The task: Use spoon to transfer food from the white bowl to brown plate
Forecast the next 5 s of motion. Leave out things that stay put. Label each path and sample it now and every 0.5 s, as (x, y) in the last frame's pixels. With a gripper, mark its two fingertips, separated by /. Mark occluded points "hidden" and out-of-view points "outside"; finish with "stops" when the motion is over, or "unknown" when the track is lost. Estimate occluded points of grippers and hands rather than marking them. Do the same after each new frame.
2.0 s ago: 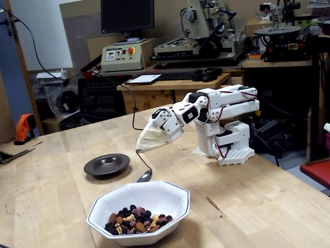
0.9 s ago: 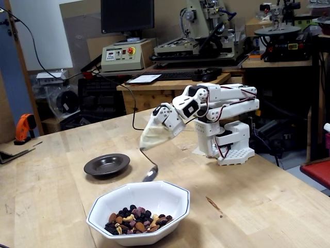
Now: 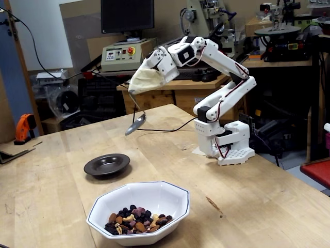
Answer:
bent metal spoon: (137, 119) (151, 131) (165, 143) (167, 152) (158, 165) (164, 187) (143, 193) (148, 199) (141, 203) (134, 207) (127, 209)
dark dried berries: (131, 223) (131, 223) (131, 223) (131, 223) (131, 223) (131, 223) (131, 223) (131, 223) (129, 224) (127, 225) (124, 224)
taped white gripper: (129, 90)/(131, 93) (139, 104)/(142, 107) (150, 119)/(153, 121) (151, 127)/(154, 130) (142, 138)/(145, 141) (145, 166)/(148, 168) (126, 165)/(129, 168) (130, 177)/(133, 179) (124, 179)/(127, 182) (118, 181)/(121, 184) (113, 181)/(116, 184)

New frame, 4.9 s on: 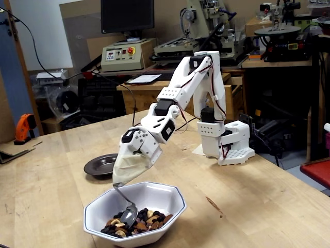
bent metal spoon: (128, 210) (124, 203) (120, 195) (115, 188) (106, 177) (96, 161) (86, 146) (88, 132) (94, 124) (103, 133) (105, 135)
dark dried berries: (125, 225) (118, 218) (111, 211) (103, 204) (93, 190) (83, 172) (73, 154) (76, 140) (82, 132) (92, 141) (94, 143)
taped white gripper: (113, 182)/(117, 186) (113, 173)/(115, 177) (112, 164)/(114, 168) (109, 155)/(111, 159) (103, 144)/(105, 148) (95, 131)/(97, 135) (87, 118)/(88, 121) (89, 106)/(90, 110) (94, 98)/(95, 102) (100, 108)/(102, 111) (102, 110)/(103, 113)

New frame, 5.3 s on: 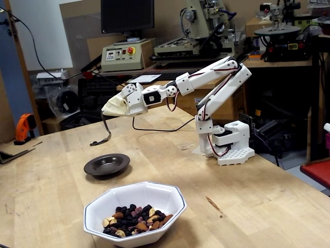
bent metal spoon: (105, 135) (113, 145) (117, 150) (108, 134) (124, 131) (140, 129) (153, 136) (173, 153) (172, 160) (158, 154) (150, 149)
dark dried berries: (94, 143) (99, 156) (103, 166) stops
taped white gripper: (102, 110)/(103, 114) (108, 120)/(109, 124) (111, 125)/(113, 129) (103, 110)/(105, 113) (119, 105)/(121, 108) (135, 100)/(137, 103) (146, 107)/(148, 110) (160, 126)/(163, 129) (159, 133)/(162, 136) (147, 126)/(150, 129) (141, 121)/(144, 124)

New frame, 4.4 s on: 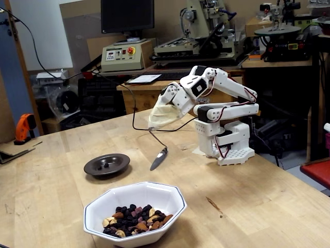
bent metal spoon: (159, 154) (151, 150) (143, 146) (140, 144) stops
taped white gripper: (148, 127)/(151, 130) (142, 122)/(145, 125) (136, 116)/(139, 120) (134, 114)/(136, 118) stops

